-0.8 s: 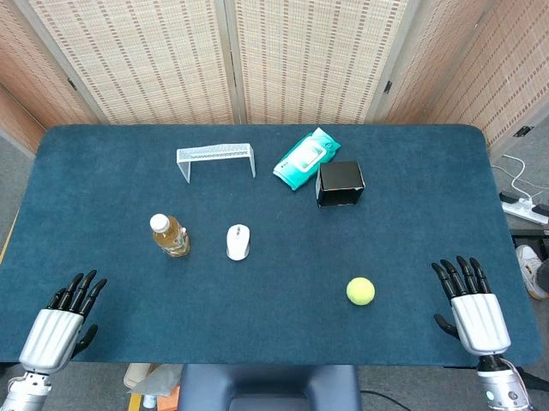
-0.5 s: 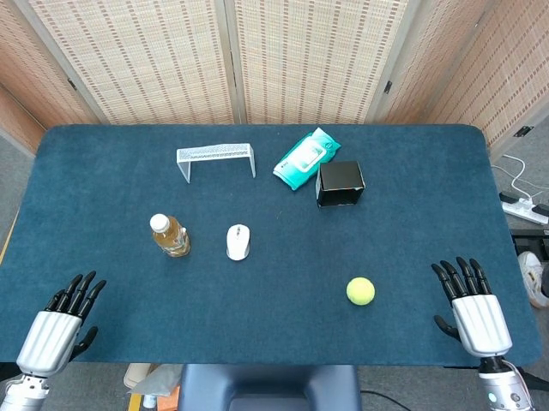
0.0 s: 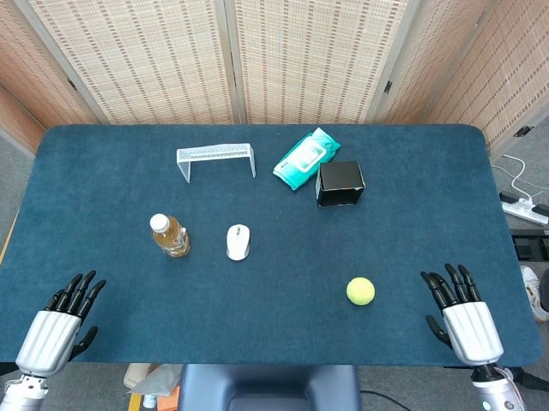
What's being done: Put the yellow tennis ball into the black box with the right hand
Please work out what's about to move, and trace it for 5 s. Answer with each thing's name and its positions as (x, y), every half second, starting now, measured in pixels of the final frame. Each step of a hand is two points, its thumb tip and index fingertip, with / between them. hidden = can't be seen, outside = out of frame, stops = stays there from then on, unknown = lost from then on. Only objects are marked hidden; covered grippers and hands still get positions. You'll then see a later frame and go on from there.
yellow tennis ball: (360, 291) (360, 291) (360, 291) (360, 291) (360, 291) (358, 280) (355, 266) (352, 254) (348, 242) (343, 229) (340, 216)
right robot hand: (428, 317)/(422, 273) (422, 337)/(410, 311) (405, 341)/(395, 319) (390, 339)/(382, 320) (376, 332)/(369, 314) (367, 319)/(361, 302) (358, 302)/(353, 287) (353, 287)/(349, 272) (349, 272)/(345, 258) (344, 257)/(340, 244) (340, 243)/(335, 230)

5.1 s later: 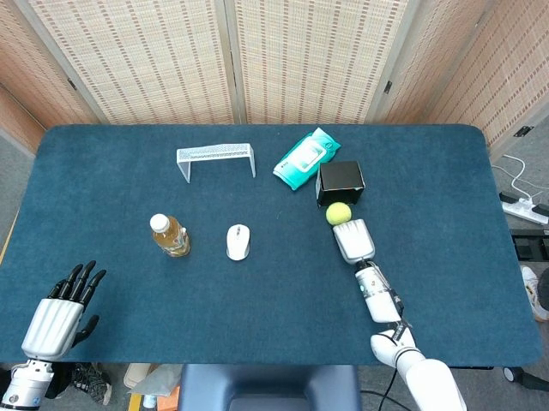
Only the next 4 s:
yellow tennis ball: (339, 214) (334, 211) (333, 190) stops
right robot hand: (339, 240)/(335, 227) (337, 233)/(333, 220) (340, 234)/(333, 211) (338, 233)/(329, 203) (337, 229)/(329, 198) (337, 227)/(329, 197) (336, 230)/(327, 199) (339, 236)/(329, 209) (359, 262)/(347, 230)

